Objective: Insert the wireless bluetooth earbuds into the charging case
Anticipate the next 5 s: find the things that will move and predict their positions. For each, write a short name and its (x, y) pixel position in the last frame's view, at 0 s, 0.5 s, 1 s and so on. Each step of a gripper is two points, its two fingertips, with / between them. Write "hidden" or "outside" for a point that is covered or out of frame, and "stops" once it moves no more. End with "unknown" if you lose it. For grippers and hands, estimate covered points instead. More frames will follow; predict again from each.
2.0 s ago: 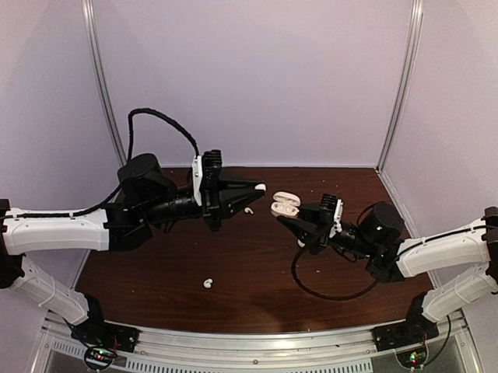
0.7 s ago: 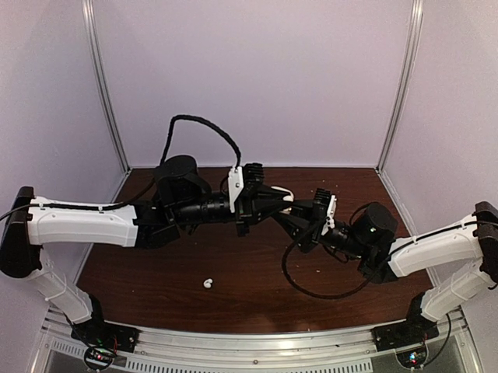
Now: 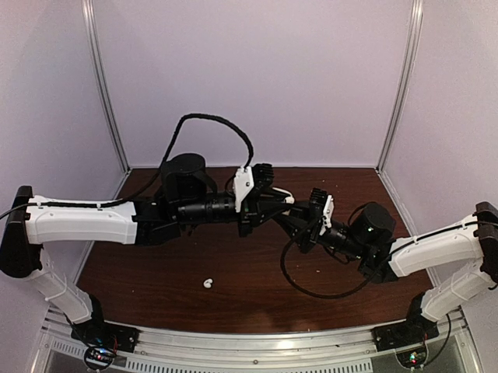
open pale pink charging case: (281, 200) (281, 200) (290, 204) (301, 206) (304, 205) stops
white stemmed earbud: (289, 200) (287, 197) (260, 197) (229, 208) (212, 251) (210, 255) (210, 256) (208, 257) (204, 261) (194, 285) (190, 297)
robot's left gripper: (288, 197)/(290, 205) (286, 195)/(288, 202) (273, 196)/(274, 199) (224, 207)/(225, 208) (209, 252)/(210, 253) (206, 253)/(213, 257) (207, 247)/(215, 252) (209, 252)/(214, 256) (210, 252)/(214, 255) (210, 244)/(216, 248) (185, 256)/(194, 261)
robot's right gripper: (270, 213)/(274, 204) (271, 212)/(275, 204) (276, 212)/(280, 204) (294, 217)/(298, 210) (297, 216)/(302, 209) (299, 216)/(303, 209) stops

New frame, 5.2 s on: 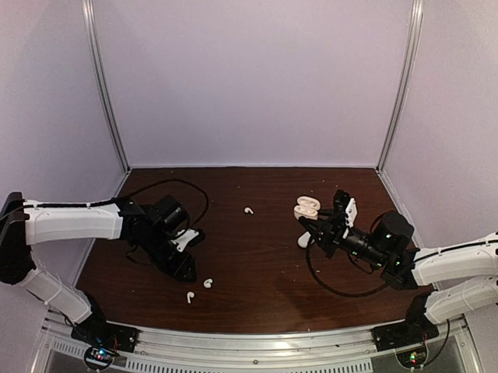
open pale pink charging case: (307, 208) (307, 208) (307, 208) (307, 208) (301, 212) (288, 205) (277, 200) (270, 201) (266, 203) (264, 205) (263, 206)
white stemmed earbud: (190, 297) (191, 298) (191, 298) (190, 298) (210, 230) (236, 188) (257, 191) (262, 198) (261, 201) (263, 204) (263, 205)
robot's left gripper: (186, 275)/(195, 280) (186, 295)/(196, 300) (189, 294)/(196, 298) (191, 294)/(196, 297) (210, 226)/(214, 229) (237, 178)/(241, 181) (260, 183)/(264, 188) (267, 193)/(271, 198) (269, 193)/(273, 198) (271, 195)/(275, 201) (272, 197)/(275, 202)
robot's right gripper: (300, 218)/(305, 212) (300, 218)/(305, 212) (300, 219)/(305, 212) (300, 219)/(305, 212) (297, 221)/(301, 215) (280, 214)/(284, 207) (269, 209)/(274, 202) (262, 212)/(266, 205) (259, 213)/(263, 206) (258, 216)/(262, 210) (256, 218)/(260, 212)

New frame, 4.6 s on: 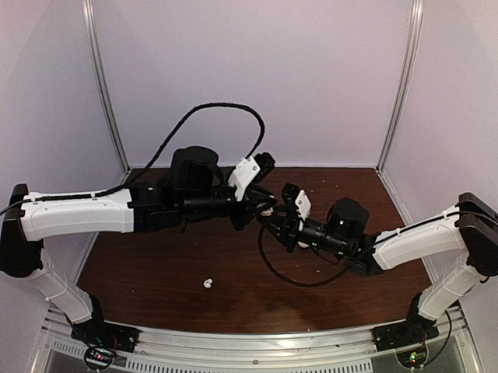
robot's left gripper: (272, 196)/(275, 202) (271, 196)/(275, 202) (270, 196)/(273, 201) (270, 198)/(273, 204) (270, 199)/(274, 205) (271, 201)/(274, 207) (271, 201)/(275, 209) (269, 202)/(275, 214) (255, 200)/(268, 224) (249, 188)/(273, 214) (252, 182)/(277, 206)

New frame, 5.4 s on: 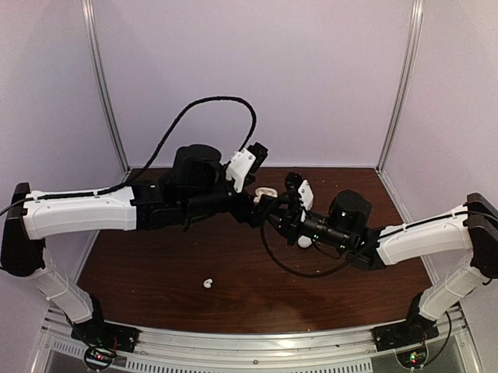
open pale pink charging case: (265, 199) (265, 200) (265, 201) (267, 200) (267, 201) (269, 203) (283, 196) (294, 196) (305, 196) (316, 196) (316, 195)
white stemmed earbud: (258, 200) (258, 200) (260, 204) (261, 202) (261, 204) (264, 204) (277, 197) (288, 197) (299, 197) (310, 197) (310, 196)
robot's left gripper: (254, 179)/(280, 201) (251, 180)/(277, 202) (247, 183)/(273, 205) (243, 183)/(269, 205) (244, 185)/(269, 207) (241, 187)/(266, 209) (219, 184)/(242, 200) (221, 183)/(235, 188) (231, 206)/(241, 210) (238, 205)/(245, 210) (241, 207)/(247, 213)
robot's right gripper: (260, 209)/(264, 203) (260, 210)/(264, 204) (260, 211)/(264, 205) (261, 210)/(265, 204) (261, 213)/(265, 207) (263, 215)/(267, 208) (275, 207)/(279, 201) (302, 201)/(306, 196) (308, 205)/(312, 201) stops

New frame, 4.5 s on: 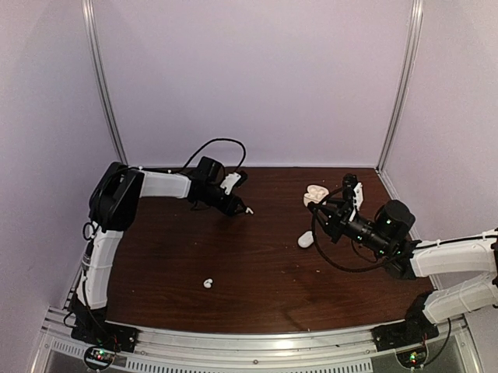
open pale pink charging case: (316, 196) (316, 195) (316, 195) (316, 196) (315, 196) (314, 197) (314, 198) (313, 199) (313, 199) (311, 201) (298, 217)
white stemmed earbud: (310, 197) (310, 196) (310, 196) (310, 197) (309, 197) (308, 197) (308, 198) (307, 199) (307, 200) (305, 201) (292, 218)
white stemmed earbud: (248, 211) (248, 210) (249, 210) (243, 216) (232, 230) (224, 244) (224, 244) (224, 244) (225, 245) (221, 242) (235, 224)
robot's left gripper: (238, 205)/(245, 210) (241, 207)/(247, 213) (248, 207)/(251, 213) (245, 213)/(247, 217) (223, 235)/(226, 238) (221, 241)/(229, 246) (216, 246)/(223, 253) (221, 243)/(227, 250) (224, 245)/(227, 249) (218, 242)/(221, 245) (230, 220)/(233, 223)
robot's right gripper: (309, 204)/(313, 200) (310, 204)/(314, 200) (309, 204)/(313, 200) (309, 205)/(313, 200) (309, 205)/(313, 200) (308, 206)/(312, 201) (308, 206)/(311, 202) (307, 207)/(311, 203) (307, 207)/(311, 203) (306, 209)/(310, 205) (296, 225)/(299, 217)

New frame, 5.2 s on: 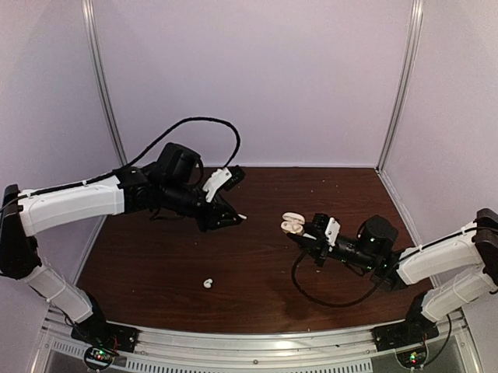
open pale pink charging case: (293, 224) (286, 227) (279, 228) (276, 231) (276, 230) stops
white stemmed earbud: (286, 225) (279, 228) (273, 229) (270, 233) (271, 232) stops
white stemmed earbud: (240, 216) (257, 221) (263, 226) (265, 225) (267, 227) stops
robot's left gripper: (238, 217)/(240, 221) (254, 221)/(257, 226) (259, 227)/(262, 231) (263, 226)/(265, 230) (263, 228)/(265, 232) (264, 230)/(266, 235) (262, 229)/(265, 233) (263, 229)/(266, 233) (264, 231)/(267, 235) (267, 230)/(270, 233) (266, 228)/(273, 233)
robot's right gripper: (289, 233)/(292, 225) (281, 236)/(286, 228) (275, 237)/(279, 229) stops

